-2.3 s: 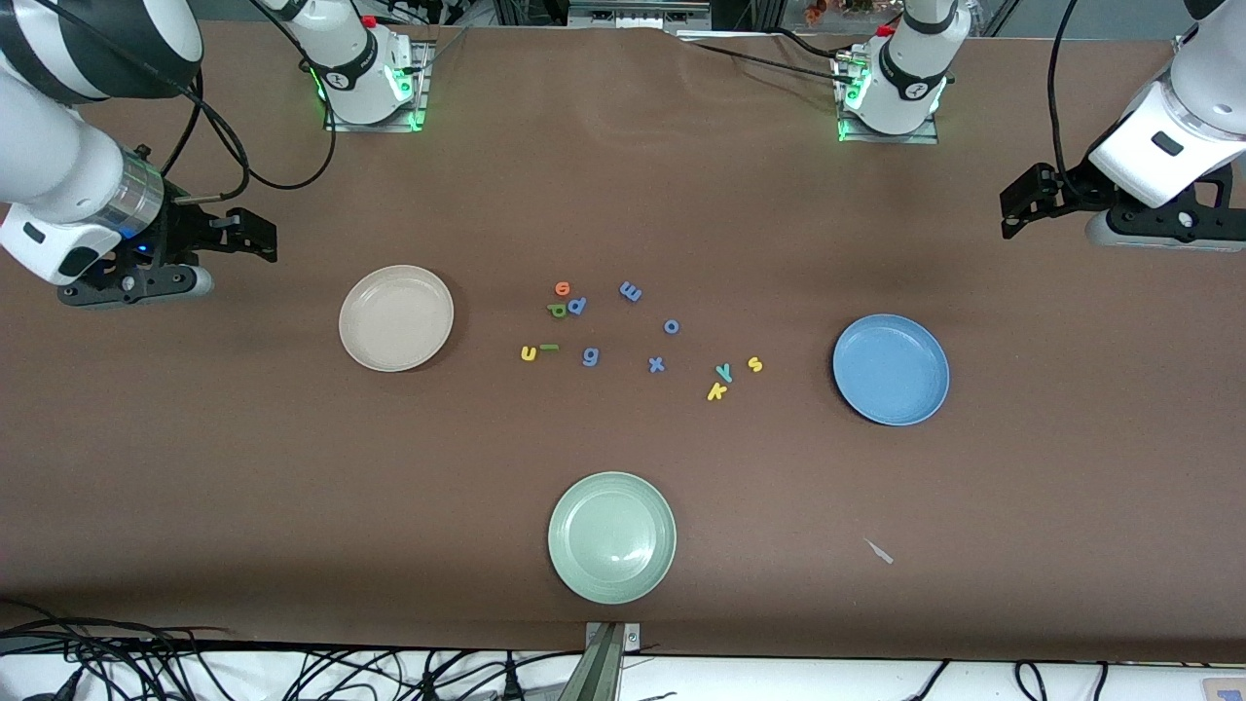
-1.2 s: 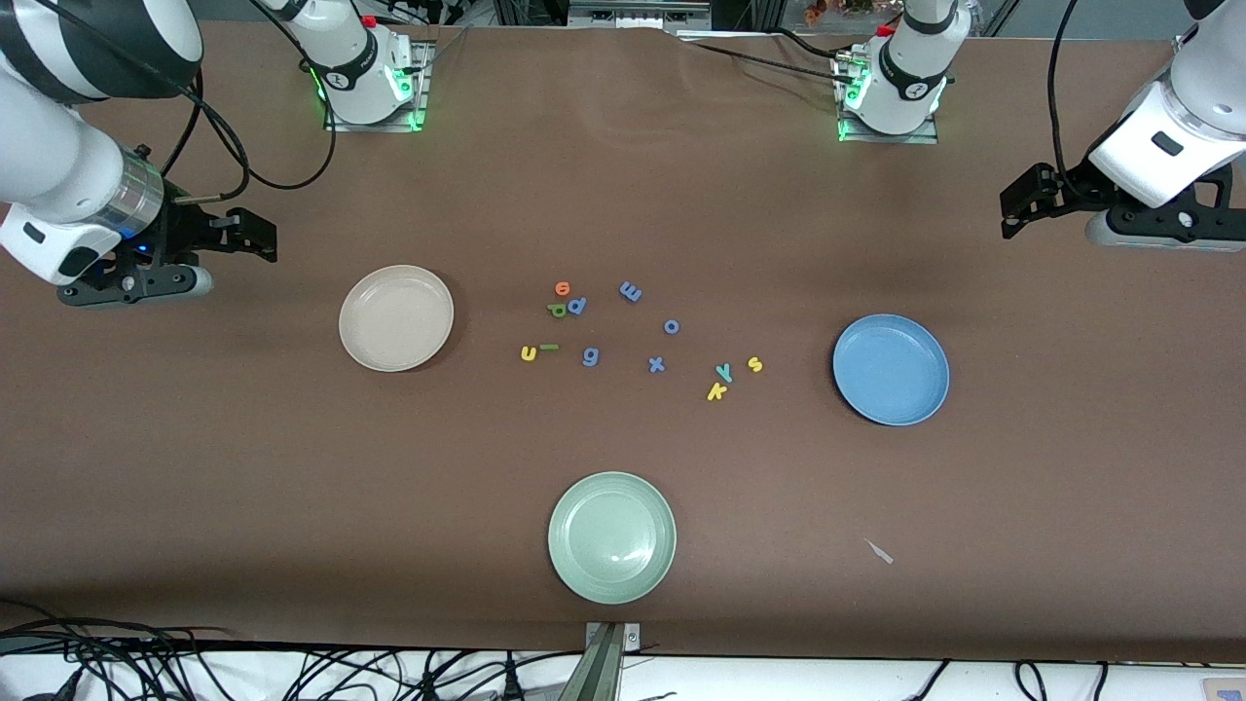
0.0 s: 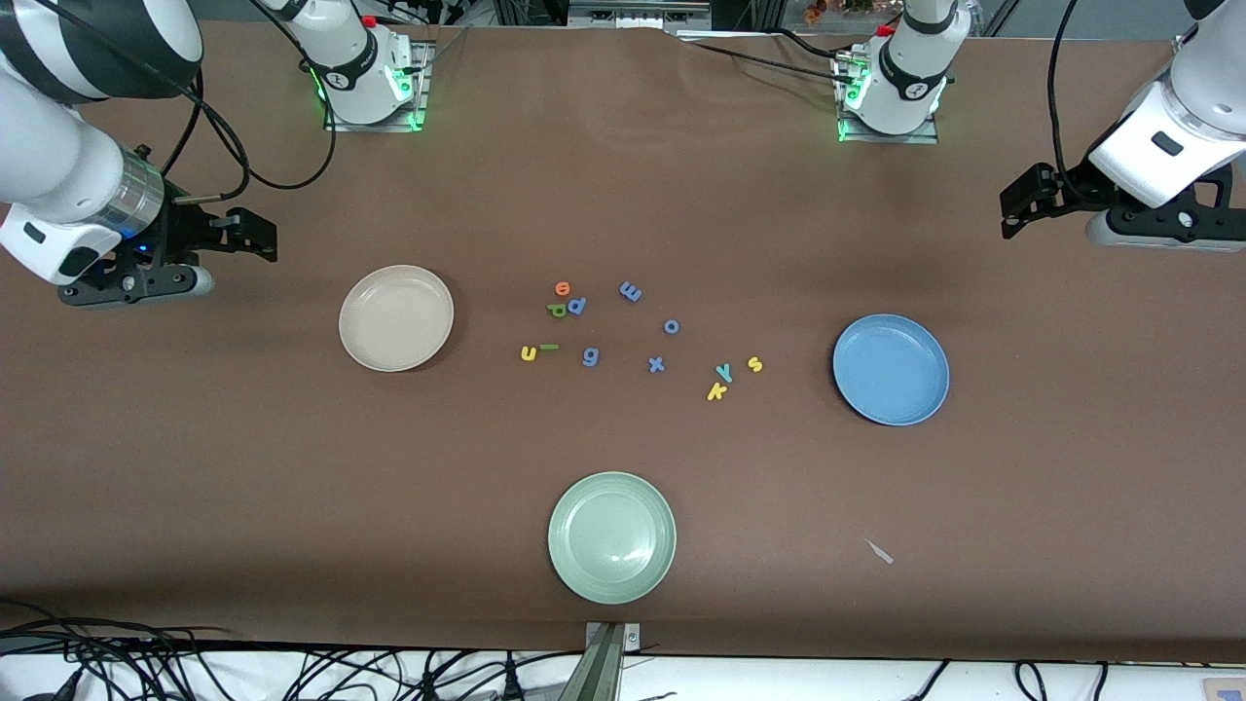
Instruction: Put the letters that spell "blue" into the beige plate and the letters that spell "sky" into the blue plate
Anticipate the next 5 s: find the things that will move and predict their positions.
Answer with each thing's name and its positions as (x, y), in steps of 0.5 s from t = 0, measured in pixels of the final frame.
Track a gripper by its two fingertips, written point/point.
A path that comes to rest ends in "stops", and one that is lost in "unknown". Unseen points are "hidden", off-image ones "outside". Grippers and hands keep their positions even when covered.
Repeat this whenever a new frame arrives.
robot's left gripper: (1006, 232)/(1086, 237) (1006, 232)/(1086, 237) (1010, 233)/(1090, 237) (976, 252)/(1050, 259) (875, 287)/(941, 291) (767, 333)/(823, 321) (746, 355)/(785, 343) (740, 367)/(773, 355) (740, 366)/(763, 358) (755, 365)/(766, 361) (834, 373)/(846, 370)
robot's right gripper: (200, 264)/(271, 255) (200, 264)/(271, 255) (245, 276)/(313, 269) (326, 293)/(389, 292) (404, 337)/(460, 340) (466, 332)/(519, 340) (493, 338)/(541, 351) (490, 351)/(535, 364) (496, 351)/(539, 363) (508, 352)/(535, 361) (509, 352)/(535, 361)

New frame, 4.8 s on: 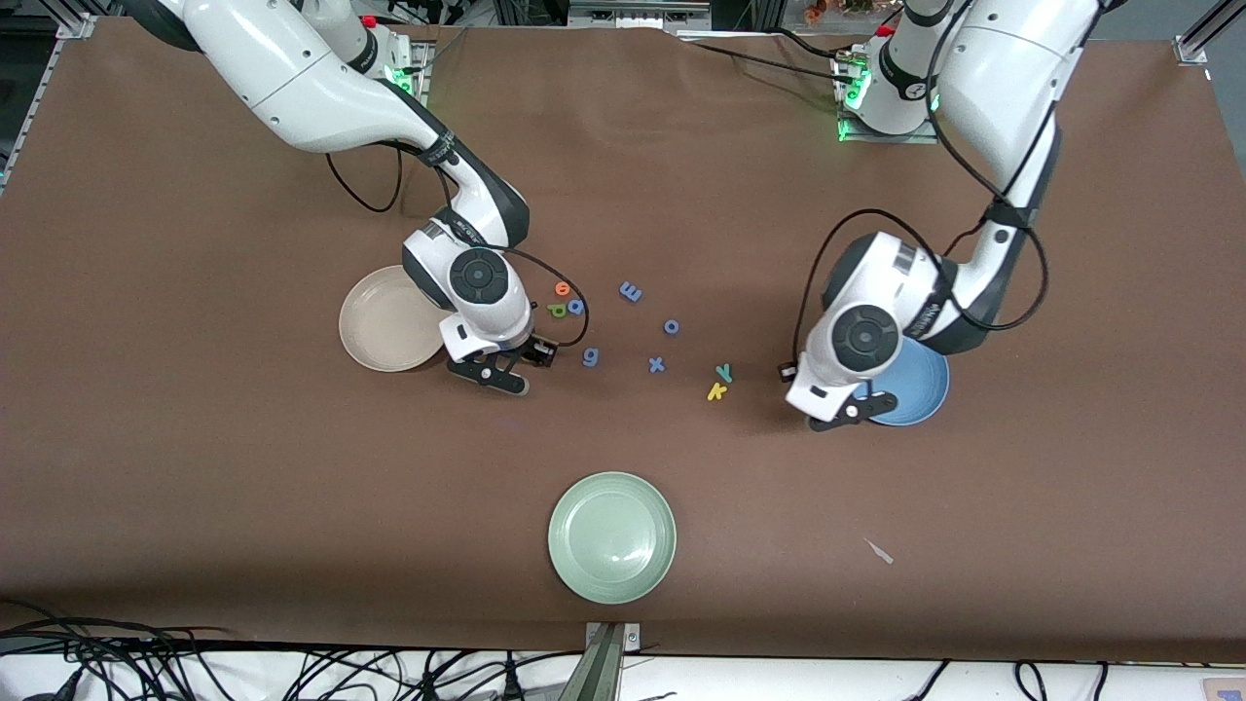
yellow letter u: hidden (528, 352) (528, 352) hidden hidden (438, 313) hidden hidden (438, 313) stops
yellow letter k: (716, 391) (716, 391) (716, 391) hidden hidden hidden hidden hidden hidden hidden (866, 382)
robot's left gripper: (806, 367)/(818, 363) (870, 379)/(898, 376) (778, 370)/(833, 373) (711, 371)/(760, 391) (701, 382)/(745, 403) (707, 386)/(727, 398) (745, 405)/(757, 411) (841, 384)/(853, 391) (861, 368)/(890, 385) (780, 351)/(834, 363) (718, 365)/(768, 358)
robot's right gripper: (509, 352)/(535, 361) (513, 348)/(539, 358) (522, 350)/(534, 355) (476, 345)/(489, 347) (401, 301)/(418, 302) (395, 298)/(436, 303) (469, 309)/(508, 317) (524, 330)/(563, 334) (529, 347)/(567, 348) stops

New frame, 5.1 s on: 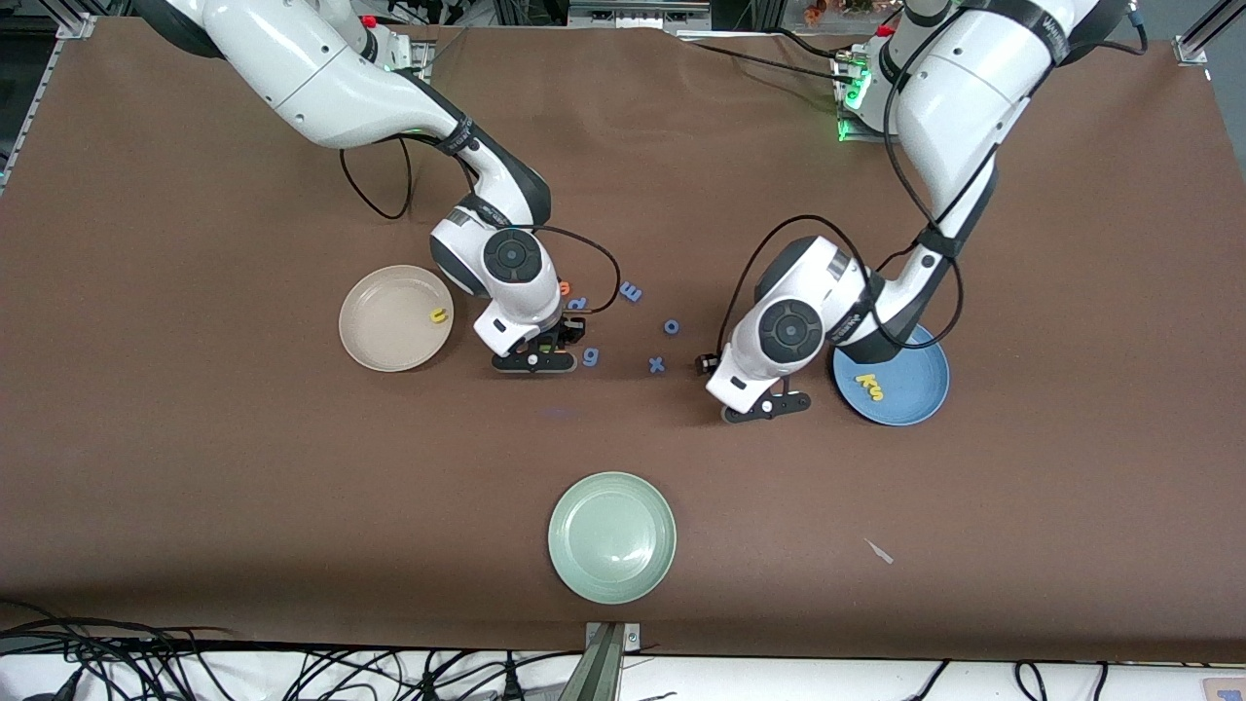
robot's left gripper: (712, 365)/(759, 357) (704, 369)/(740, 360) (713, 366)/(728, 362) (728, 367)/(742, 364) (834, 358)/(850, 357) (887, 345)/(905, 345) (875, 355)/(928, 357) (933, 339)/(1009, 344) (986, 279)/(1067, 285) (988, 259)/(1063, 264) (990, 251)/(1065, 256)
robot's right gripper: (537, 343)/(560, 344) (535, 347)/(554, 347) (467, 346)/(487, 345) (387, 309)/(413, 307) (397, 306)/(438, 306) (495, 319)/(533, 324) (529, 319)/(565, 327) (531, 316)/(567, 325) (533, 311)/(568, 320) (543, 310)/(561, 314) (516, 310)/(536, 313)

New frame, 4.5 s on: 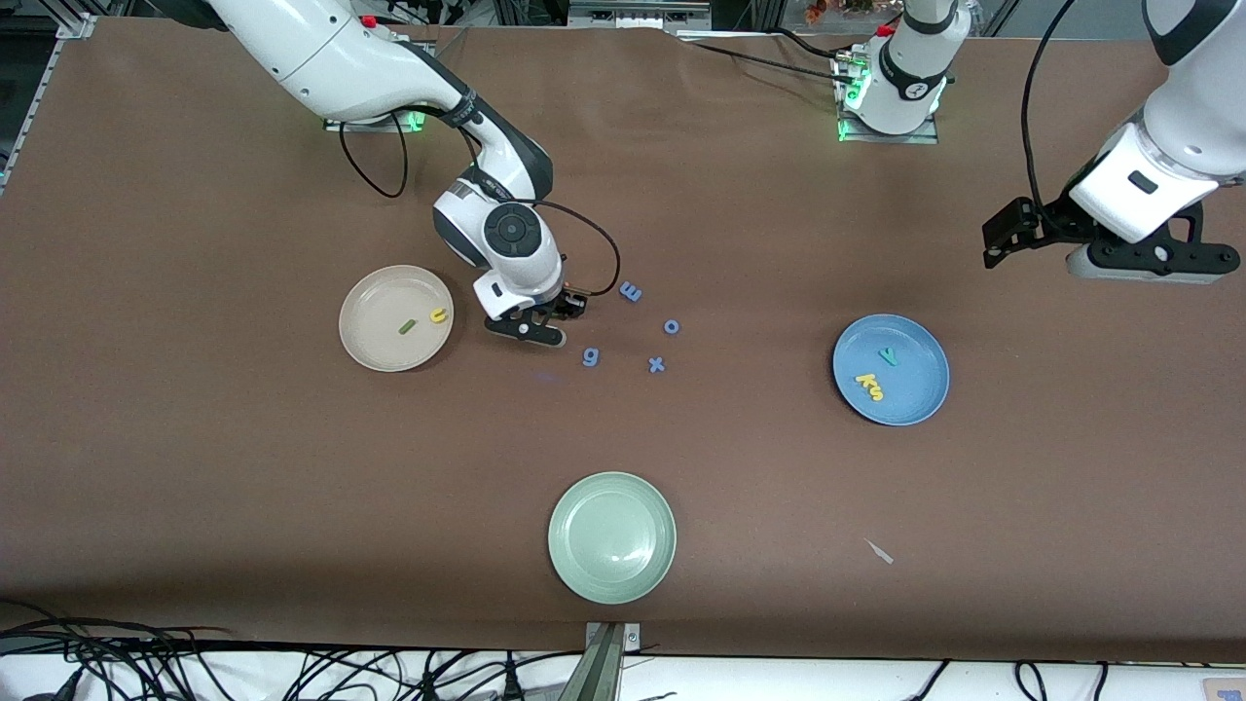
orange letter e: hidden hidden hidden (563, 288) (563, 288) (563, 288) hidden hidden hidden hidden (411, 300)
robot's right gripper: (542, 310)/(562, 315) (523, 310)/(542, 313) (431, 316)/(452, 315) (405, 313)/(444, 311) (456, 290)/(495, 295) (516, 268)/(553, 277) (535, 273)/(571, 281) (539, 278)/(575, 285) (548, 283)/(571, 287) (546, 293)/(560, 295) (434, 307)/(450, 306)

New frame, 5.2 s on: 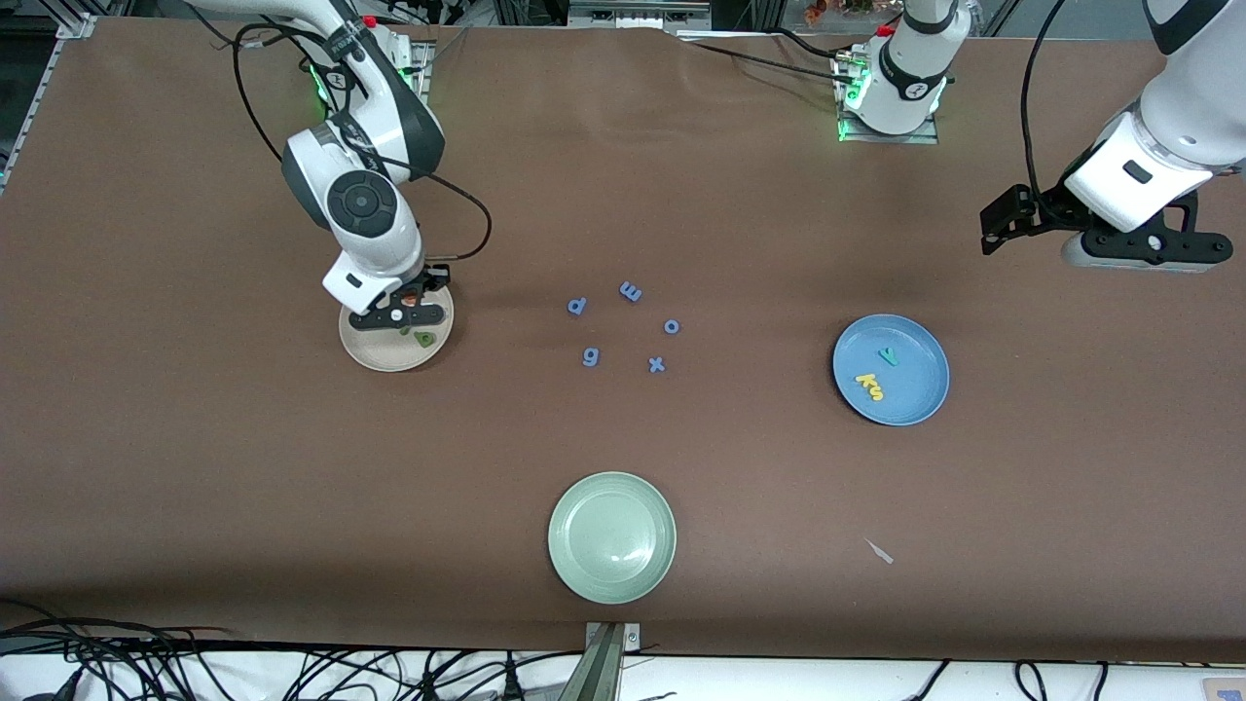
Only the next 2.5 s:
robot's right gripper: (400, 293)/(419, 292) (377, 285)/(432, 283) (321, 260)/(389, 264) (163, 255)/(239, 259) (154, 254)/(230, 257) (164, 244)/(238, 246)

